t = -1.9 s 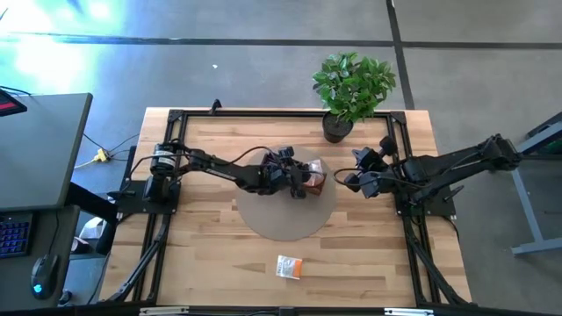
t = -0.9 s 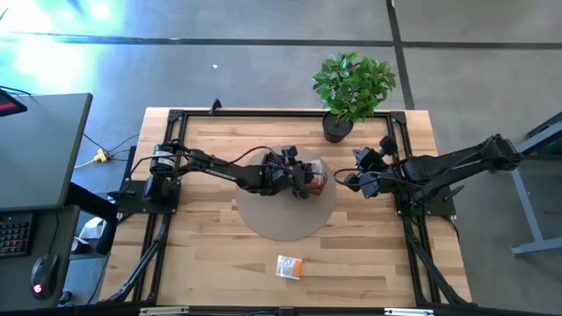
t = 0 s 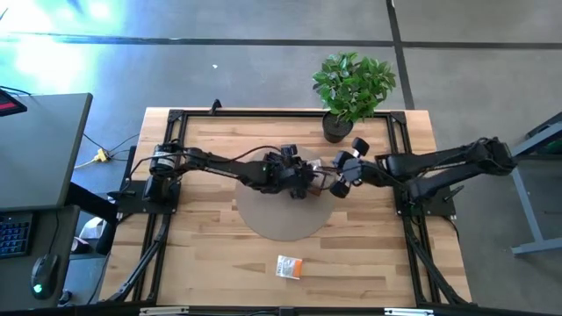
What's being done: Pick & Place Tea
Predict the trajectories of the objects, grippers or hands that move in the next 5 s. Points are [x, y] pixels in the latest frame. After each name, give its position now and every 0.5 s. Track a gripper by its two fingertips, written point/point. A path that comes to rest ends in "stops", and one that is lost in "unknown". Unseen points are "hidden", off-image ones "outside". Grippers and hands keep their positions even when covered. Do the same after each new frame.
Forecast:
robot's left gripper: [305, 161]/[307, 167] [259, 151]/[259, 157] [227, 148]/[230, 154] [210, 154]/[213, 159] [210, 153]/[213, 158] [210, 153]/[213, 158] [210, 152]/[214, 157] [212, 152]/[215, 157] [212, 151]/[216, 156] [220, 154]/[223, 159] [223, 157]/[226, 163]
robot's right gripper: [331, 162]/[331, 162] [317, 171]/[319, 166] [312, 172]/[315, 165] [314, 170]/[316, 167] [316, 169]/[316, 169] [317, 162]/[317, 162] [319, 161]/[319, 161] [318, 167]/[318, 166] [316, 174]/[320, 169] [297, 221]/[297, 212] [283, 264]/[282, 255]

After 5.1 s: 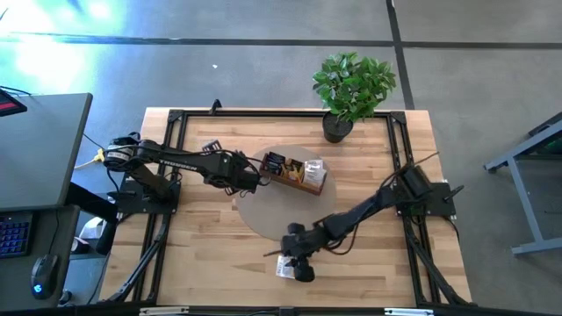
white and orange tea packet: [289, 267] [288, 270] [284, 272] hidden [318, 173] [313, 168] [312, 172] [311, 171] [312, 176] [314, 179] [314, 180]
robot's left gripper: [223, 159]/[226, 164] [223, 163]/[226, 168] [223, 162]/[226, 168] [223, 164]/[225, 170] [224, 162]/[227, 168] [225, 161]/[228, 166] [225, 160]/[228, 166] [225, 160]/[228, 165] [214, 156]/[217, 162] [215, 151]/[218, 156] [204, 145]/[208, 150]
robot's right gripper: [285, 267]/[284, 258] [287, 266]/[286, 257] [285, 269]/[285, 265] [287, 244]/[287, 243] [316, 173]/[316, 173] [315, 166]/[315, 166] [310, 170]/[312, 168] [305, 165]/[311, 158] [309, 173]/[313, 167] [313, 171]/[316, 165] [328, 160]/[332, 153]

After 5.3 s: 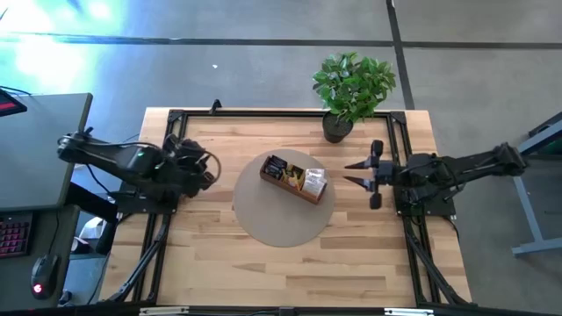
robot's left gripper: [205, 148]/[210, 154] [212, 160]/[216, 166] [224, 173]/[225, 179] [218, 174]/[218, 180] [222, 182]/[222, 188] [222, 187]/[221, 193] [225, 194]/[224, 200] stops
robot's right gripper: [343, 176]/[344, 168] [360, 180]/[359, 171] [366, 180]/[366, 172] [369, 183]/[368, 174] [368, 187]/[366, 179] [370, 194]/[368, 186] [362, 198]/[360, 190] stops

